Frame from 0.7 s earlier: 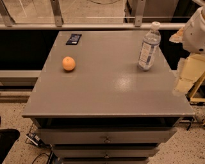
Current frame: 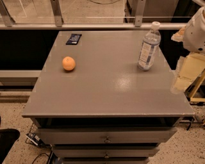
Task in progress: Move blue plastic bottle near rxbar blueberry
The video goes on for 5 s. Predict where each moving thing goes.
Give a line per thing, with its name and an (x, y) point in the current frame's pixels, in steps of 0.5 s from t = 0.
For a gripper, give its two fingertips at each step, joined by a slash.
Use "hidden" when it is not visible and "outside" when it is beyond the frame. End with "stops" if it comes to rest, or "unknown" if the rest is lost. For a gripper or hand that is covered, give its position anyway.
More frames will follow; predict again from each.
robot gripper: (175, 91)/(172, 38) (172, 88)/(179, 42) (165, 80)/(182, 40) (158, 67)/(183, 35) (155, 57)/(182, 32) (152, 53)/(175, 33) (149, 49)/(167, 32) (145, 45)/(158, 32) (144, 42)/(155, 32) (143, 41)/(153, 32) (143, 41)/(152, 32)

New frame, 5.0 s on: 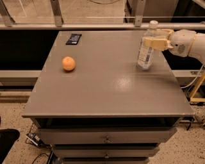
clear plastic bottle with blue label: (147, 47) (145, 24) (132, 11) (116, 8) (104, 14) (97, 20) (96, 21) (94, 21) (92, 22) (92, 23) (91, 23)
robot gripper: (143, 41)/(152, 32) (139, 16)/(149, 8) (125, 4)/(134, 0) (108, 1)/(115, 0) (96, 5)/(101, 0) (89, 11)/(95, 5) (88, 13)/(94, 7) (87, 16)/(92, 9) (85, 17)/(91, 10) (84, 18)/(90, 11) (83, 18)/(89, 11)

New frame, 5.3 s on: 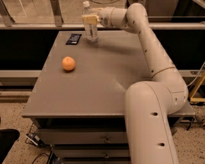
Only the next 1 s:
clear plastic bottle with blue label: (90, 23) (69, 43) (9, 102)
robot gripper: (82, 19)/(88, 12) (80, 22)/(91, 11) (78, 26)/(97, 8)

